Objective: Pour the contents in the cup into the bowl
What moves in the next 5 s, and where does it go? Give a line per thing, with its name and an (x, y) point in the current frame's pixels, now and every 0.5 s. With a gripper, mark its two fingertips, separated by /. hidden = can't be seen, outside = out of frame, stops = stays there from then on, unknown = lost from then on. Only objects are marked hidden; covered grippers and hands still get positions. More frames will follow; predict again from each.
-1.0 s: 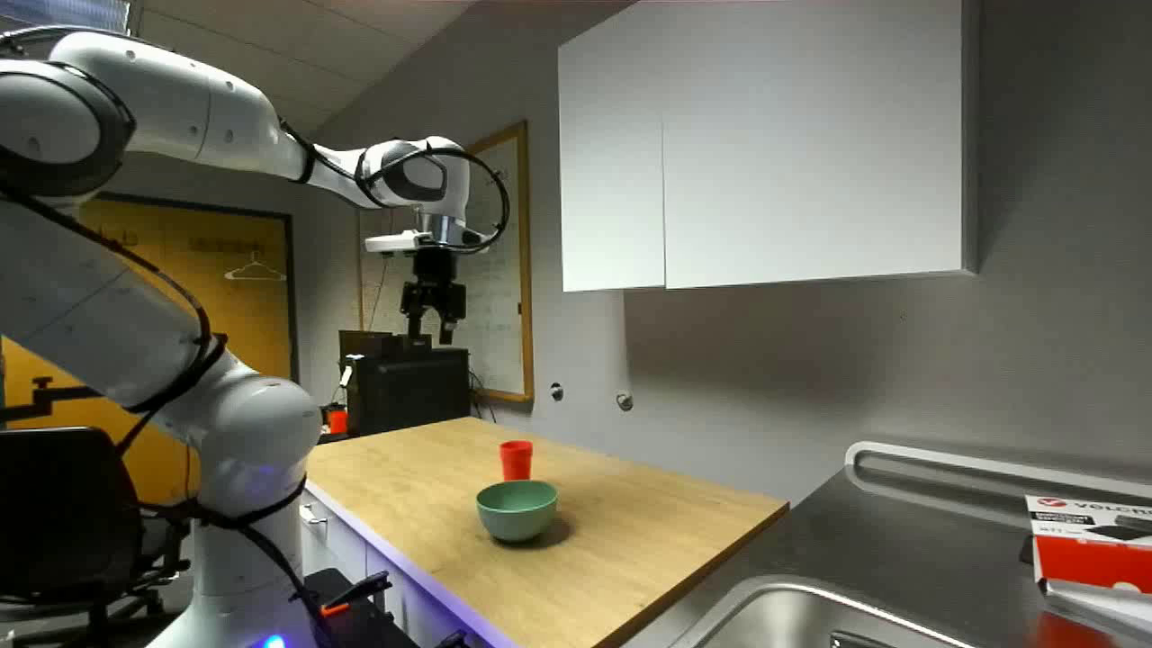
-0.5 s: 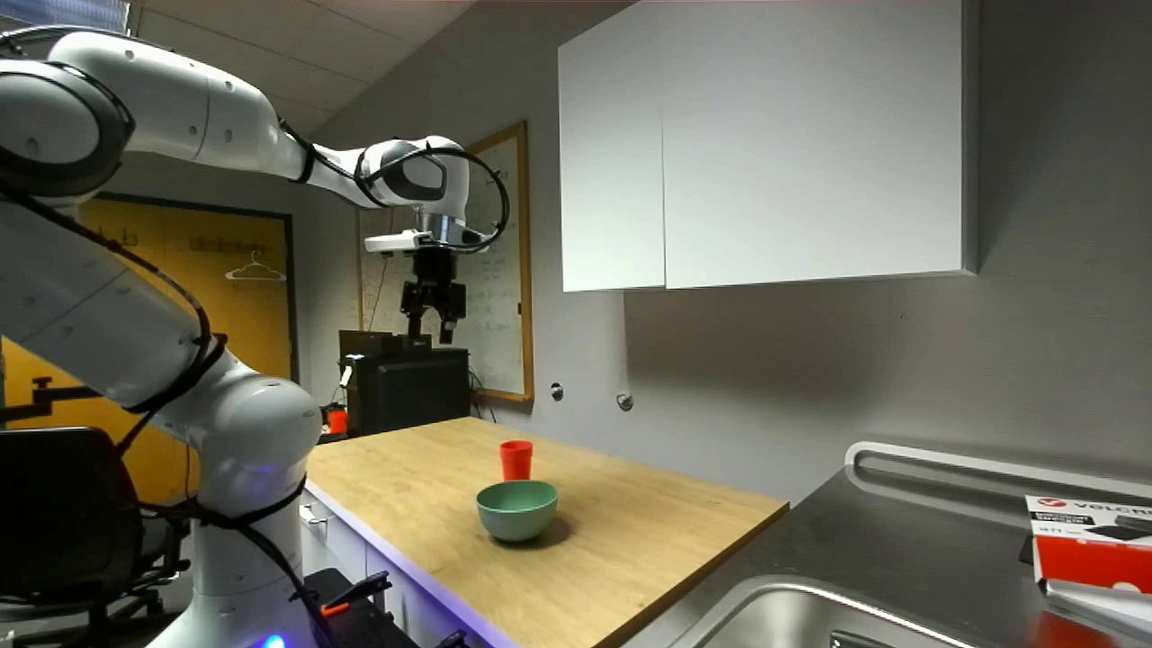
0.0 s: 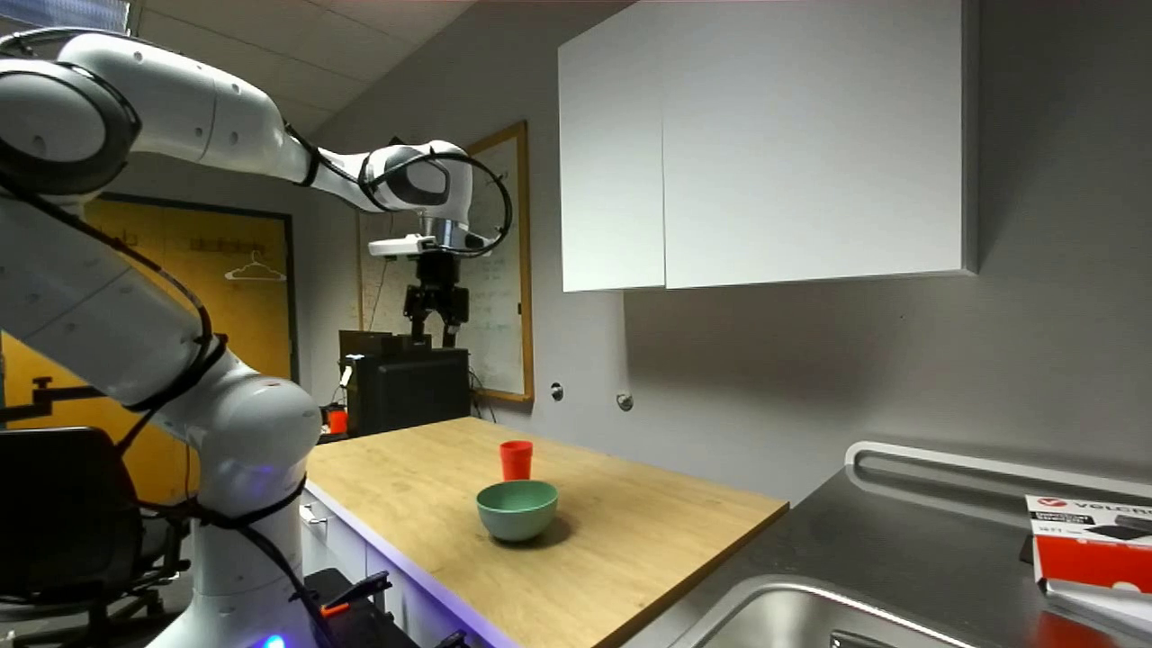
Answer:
red plastic cup: (517, 461) (517, 461) (517, 461) (517, 461) (517, 461) (517, 461) (525, 460) (542, 454) (549, 440) (520, 435) (519, 432)
gripper: (448, 345)/(419, 341) (484, 375)/(455, 369) (501, 410)/(472, 402) (507, 427)/(479, 419) (520, 444)/(492, 433) (516, 455)/(499, 448) (515, 451)/(512, 450) (537, 443)/(535, 442) (543, 425)/(542, 424) (515, 421)/(515, 419) (501, 426)/(500, 423)

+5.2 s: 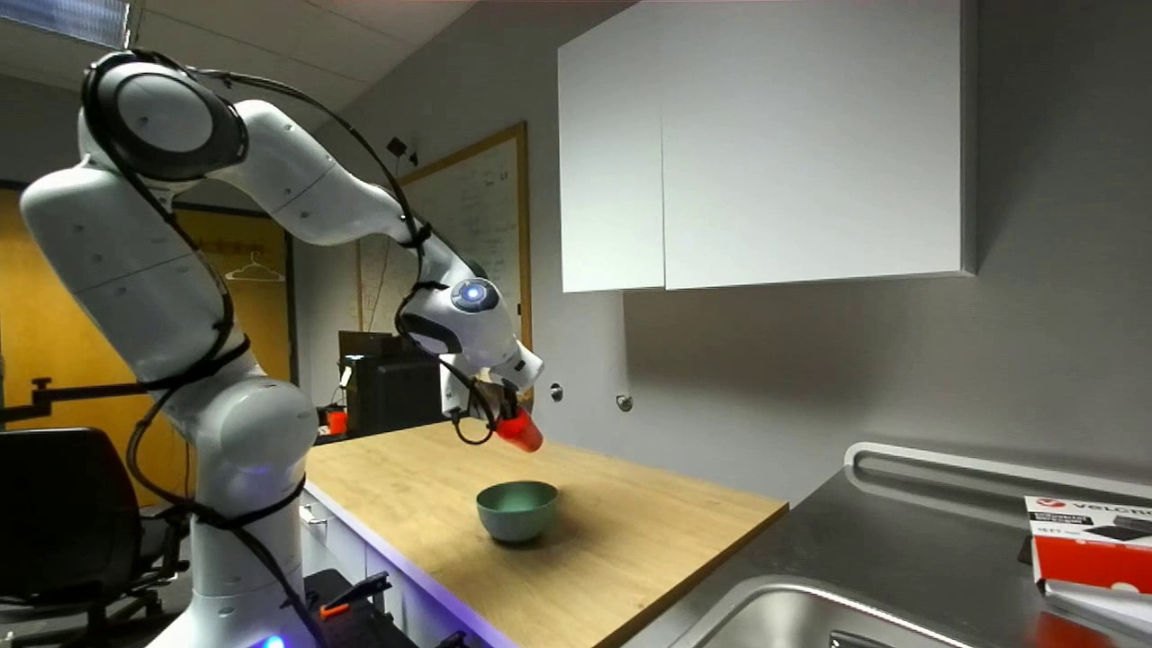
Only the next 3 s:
gripper: (513, 414)/(512, 412) (530, 407)/(529, 404) (532, 417)/(531, 414) (527, 428)/(526, 425) (527, 440)/(526, 437) (519, 435)/(518, 432) (507, 432)/(505, 429)

